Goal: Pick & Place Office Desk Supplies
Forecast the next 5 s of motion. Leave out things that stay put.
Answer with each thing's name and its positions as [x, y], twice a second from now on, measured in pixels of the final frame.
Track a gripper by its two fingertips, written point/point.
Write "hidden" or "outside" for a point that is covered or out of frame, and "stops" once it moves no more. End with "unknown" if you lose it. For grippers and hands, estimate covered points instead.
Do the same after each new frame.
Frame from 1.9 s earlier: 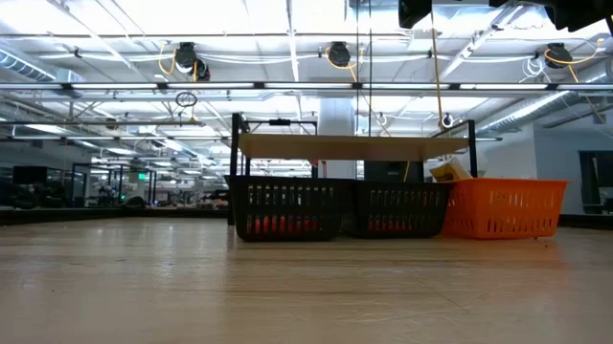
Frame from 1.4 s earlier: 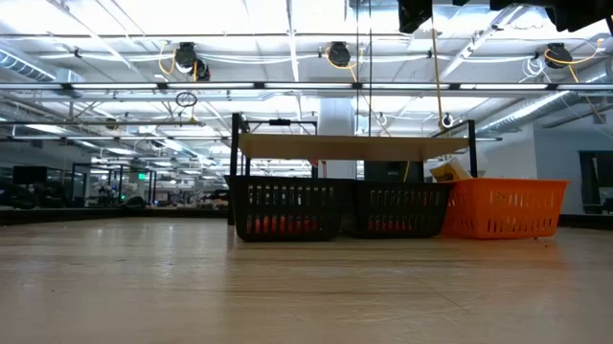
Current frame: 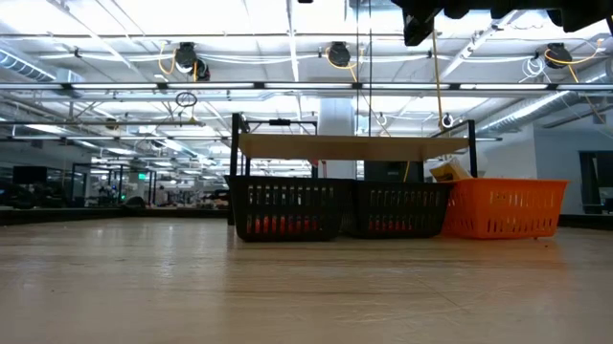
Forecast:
yellow cable: hidden hidden [361, 97] [387, 138] [405, 161] [399, 195] [395, 222] stops
robot's left gripper: outside outside outside outside outside outside outside [34, 144]/outside outside outside outside
robot's right gripper: outside [353, 30]/[353, 30] [351, 60]/[351, 60] [385, 118]/[385, 118] [389, 103]/[389, 103] [392, 105]/[392, 105] [380, 83]/[380, 97] outside outside outside outside

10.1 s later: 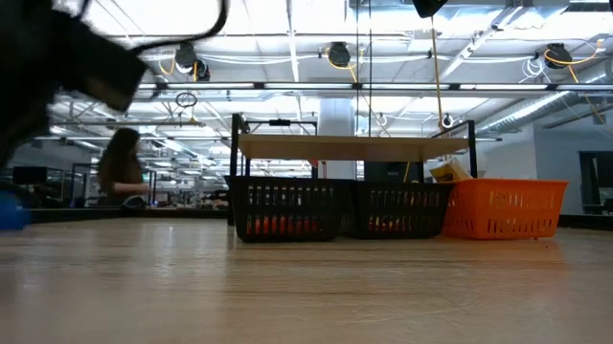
blue marker: [10, 213] [129, 150] [248, 87] hidden hidden hidden hidden hidden hidden hidden hidden
black plastic basket: [288, 207] [288, 207] [288, 207] [288, 207] [288, 207] [288, 207] [289, 204] [289, 198] [289, 191] [292, 129] [288, 85]
robot's left gripper: outside [170, 84]/[170, 83] [267, 76]/[267, 75] [281, 107]/[288, 96] [259, 113]/[266, 86] [244, 157]/[252, 138] [258, 179]/[268, 168] [271, 188]/[272, 187] [268, 180]/[268, 180] [276, 80]/[276, 79] [273, 36]/[273, 36]
robot's right gripper: outside outside outside outside/[392, 0] outside/[450, 13] outside/[468, 16] stops

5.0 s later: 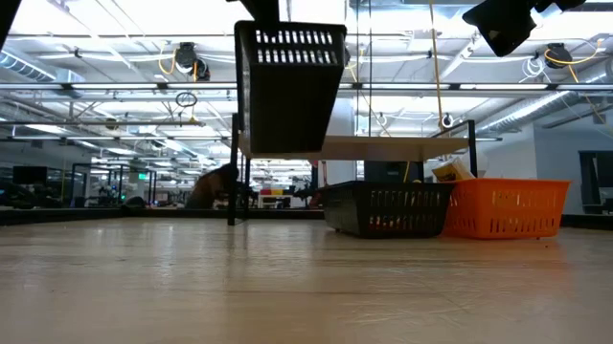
black plastic basket: [288, 85] [293, 40] [292, 57] [289, 75] [281, 93] [280, 110] [286, 116] stops
robot's left gripper: [273, 36]/[273, 36] outside [281, 5]/[281, 5] [282, 40]/[282, 40] [274, 62]/[274, 62] [272, 89]/[272, 89] [276, 100]/[276, 100] [280, 100]/[281, 100] [282, 100]/[282, 99] [285, 99]/[287, 96] [299, 90]/[305, 86]
robot's right gripper: outside/[467, 17] outside/[467, 17] outside/[467, 19] outside/[467, 24] outside/[461, 27] [474, 5]/[453, 38] [475, 10]/[454, 42] [471, 24]/[452, 54] stops

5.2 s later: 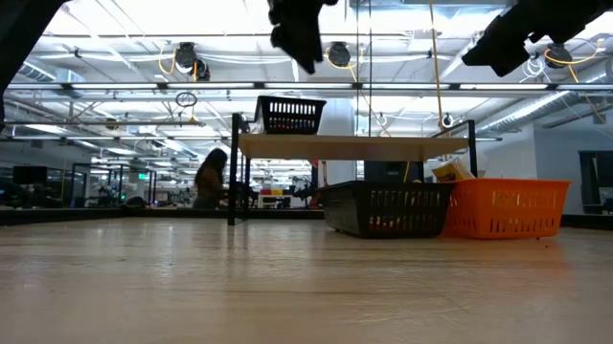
orange plastic basket: [502, 207] [502, 207] [502, 207] [502, 207] [505, 207] [516, 188] [508, 146] [493, 99] [479, 53] [456, 71] [433, 90]
robot's left gripper: [311, 73]/[318, 63] outside outside outside outside outside outside outside outside stops
robot's right gripper: [487, 32]/[465, 57] [560, 97]/[534, 116] [575, 157]/[540, 164] [554, 196]/[525, 194] [559, 219]/[536, 219] [546, 203]/[546, 203] [545, 114]/[545, 114] [514, 43]/[514, 43] [497, 48]/[497, 48] [469, 60]/[469, 60] [452, 87]/[452, 87]

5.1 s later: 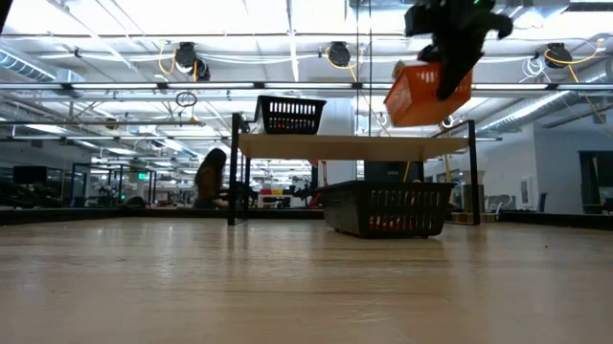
orange plastic basket: [428, 94] [412, 120] [417, 118] stops
robot's right gripper: [445, 95]/[445, 95] [424, 129]/[424, 129] [429, 127]/[428, 128] [430, 125]/[421, 129] [435, 108]/[425, 113] [428, 54]/[420, 63] outside [378, 35]/[377, 35] [364, 75]/[364, 75] [334, 86]/[334, 86] [331, 113]/[331, 113]

